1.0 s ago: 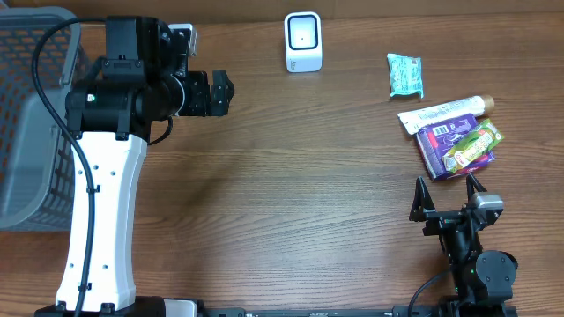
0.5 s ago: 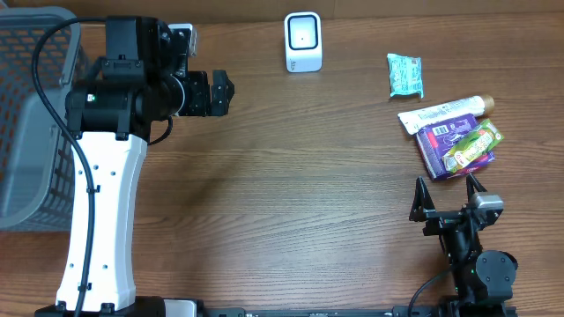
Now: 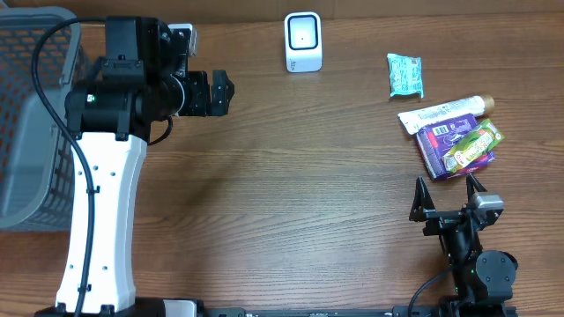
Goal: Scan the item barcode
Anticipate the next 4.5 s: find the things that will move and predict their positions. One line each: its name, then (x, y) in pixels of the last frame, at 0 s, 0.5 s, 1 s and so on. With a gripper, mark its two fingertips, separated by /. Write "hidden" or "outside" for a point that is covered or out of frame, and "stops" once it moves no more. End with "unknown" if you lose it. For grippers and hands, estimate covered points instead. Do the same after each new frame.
left gripper: (231, 85)/(231, 95) (169, 99)/(213, 116) (144, 172)/(203, 166) (148, 182)/(205, 177) (150, 187)/(206, 181) stops

